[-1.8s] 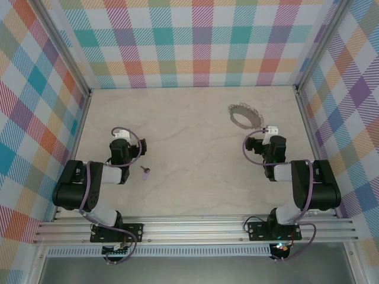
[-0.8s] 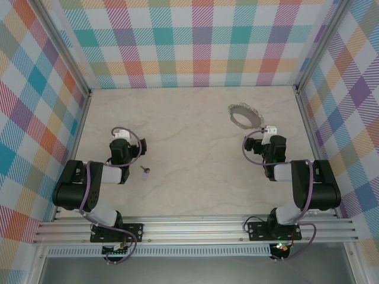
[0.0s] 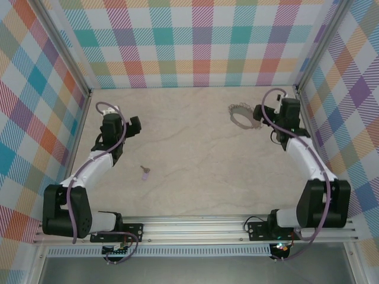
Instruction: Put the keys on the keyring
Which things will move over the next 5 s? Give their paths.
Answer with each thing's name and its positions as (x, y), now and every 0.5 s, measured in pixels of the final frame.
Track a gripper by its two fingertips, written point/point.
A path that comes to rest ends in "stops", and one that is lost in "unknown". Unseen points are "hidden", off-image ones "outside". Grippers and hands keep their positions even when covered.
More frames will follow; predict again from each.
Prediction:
metal key organizer plate with rings: (246, 116) (246, 116) (246, 116) (245, 117) (226, 135) (200, 162) (194, 167) (193, 166) stops
robot's left gripper: (113, 126)/(134, 120) (135, 134)/(155, 127) (149, 136)/(168, 132) (149, 134)/(168, 129) (145, 131)/(164, 125) (139, 138)/(158, 132) (144, 144)/(163, 138) (148, 148)/(167, 143) (156, 153)/(175, 152) (183, 169)/(193, 174) (184, 163)/(194, 169)
robot's right gripper: (259, 110)/(277, 116) (238, 118)/(251, 124) (228, 113)/(239, 118) (223, 117)/(235, 121) (205, 137)/(217, 140) (189, 169)/(203, 168) (202, 175)/(218, 179) (195, 167)/(211, 171) (202, 153)/(216, 158) (219, 170)/(234, 176) (214, 171)/(221, 175)

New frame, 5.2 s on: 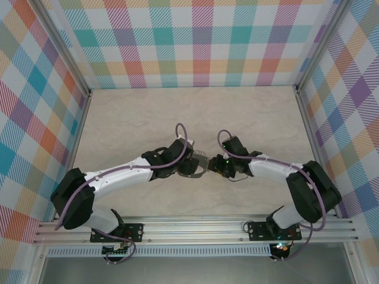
metal key organizer plate with rings: (192, 164) (192, 164) (191, 161) (190, 162) (190, 162) (190, 161) (190, 161) (190, 161) (189, 160) (188, 159) (191, 151)
robot's left gripper: (179, 156)/(194, 162) (173, 151)/(193, 156) (177, 156)/(194, 163) (191, 160)/(200, 168) (199, 164)/(204, 170) (202, 161)/(208, 167) (203, 159)/(208, 166) (204, 161)/(208, 165) (204, 160)/(207, 164) (201, 159)/(205, 163) (202, 160)/(202, 160)
robot's right gripper: (209, 168)/(215, 171) (207, 161)/(212, 164) (206, 148)/(211, 151) (219, 148)/(232, 156) (223, 156)/(238, 165) stops

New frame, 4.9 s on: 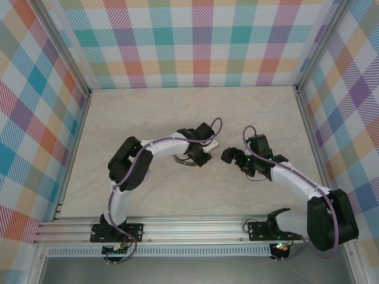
metal key organizer plate with rings: (189, 153) (197, 141) (194, 146) (193, 149) (192, 153) (191, 154) (188, 151) (184, 149) stops
robot's left gripper: (202, 160)/(203, 160) (207, 144)/(208, 144) (209, 150)/(209, 150) (209, 161)/(214, 165) (195, 149)/(207, 154) (184, 149)/(196, 152) (181, 158)/(193, 160) (185, 155)/(198, 157) (193, 144)/(200, 148) (195, 146)/(200, 149) (197, 144)/(202, 147)
robot's right gripper: (224, 158)/(239, 167) (222, 157)/(237, 165) (225, 159)/(240, 168) (228, 161)/(243, 172) (224, 158)/(237, 169) (212, 155)/(218, 161) (203, 144)/(208, 149) (198, 133)/(204, 140) (217, 137)/(227, 148) (221, 151)/(232, 162) (221, 152)/(232, 163)

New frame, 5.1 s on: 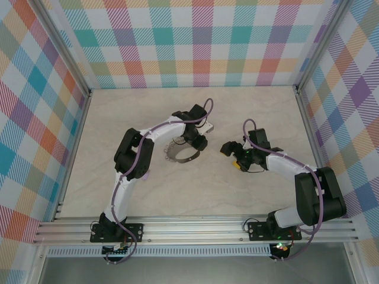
metal key organizer plate with rings: (184, 149) (184, 149) (184, 149) (183, 145) (190, 140) (205, 139) (213, 137) (214, 138) (214, 142) (213, 145) (220, 138)
robot's left gripper: (198, 143)/(202, 147) (198, 144)/(202, 147) (199, 144)/(201, 146) (197, 144)/(199, 145) (203, 128)/(203, 128) (210, 123)/(210, 123) (213, 122)/(213, 122) stops
robot's right gripper: (222, 152)/(232, 163) (221, 152)/(232, 163) (221, 152)/(232, 162) (220, 148)/(231, 158) (220, 138)/(229, 145) (221, 129)/(224, 131) (218, 122)/(220, 124) (217, 120)/(219, 122) (218, 118)/(219, 119) (216, 120)/(217, 121) (216, 121)/(216, 122)

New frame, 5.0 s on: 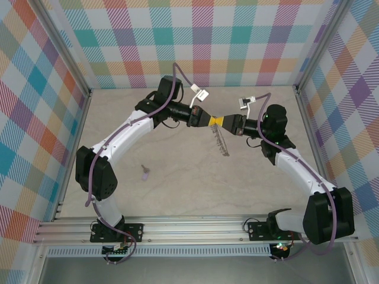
metal key organizer plate with rings: (220, 138) (218, 139) (218, 136) (216, 136) (214, 139) (214, 135) (214, 124) (214, 115) (213, 114) (211, 116) (207, 115)
robot's left gripper: (215, 122)/(215, 122) (215, 120)/(215, 120) (215, 120)/(215, 120) (215, 120)/(215, 120) (215, 120)/(215, 120) (214, 119)/(214, 119) (195, 102)/(203, 104) (199, 98)/(203, 99) (203, 96)/(206, 97) (204, 90)/(206, 91) (205, 91)/(207, 92)
robot's right gripper: (216, 121)/(216, 122) (216, 123)/(217, 124) (222, 121)/(223, 122) (220, 120)/(221, 121) (218, 121)/(218, 122) (218, 121)/(218, 121) (222, 114)/(222, 114) (220, 97)/(220, 97) (215, 95)/(215, 95) (212, 96)/(212, 96) (211, 96)/(211, 96)

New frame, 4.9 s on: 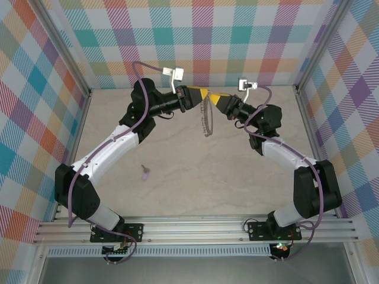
metal key organizer plate with rings: (207, 115) (207, 115) (210, 117) (212, 118) (210, 125) (209, 132) (210, 135) (212, 135) (212, 128) (212, 126) (210, 124)
robot's left gripper: (204, 90)/(206, 91) (206, 93)/(208, 94) (207, 94)/(207, 94) (208, 98)/(208, 98) (212, 108)/(212, 108) (213, 110)/(213, 110) (213, 111)/(213, 111) (213, 111)/(213, 111) (212, 111)/(212, 111) (212, 110)/(212, 110) (200, 101)/(204, 104)
robot's right gripper: (211, 96)/(211, 96) (211, 96)/(211, 96) (210, 96)/(210, 96) (225, 93)/(227, 93) (225, 102)/(227, 100) (219, 107)/(220, 106) (216, 107)/(217, 107) (218, 109)/(218, 108) (215, 112)/(216, 112) (214, 111)/(214, 111) (216, 107)/(216, 107)

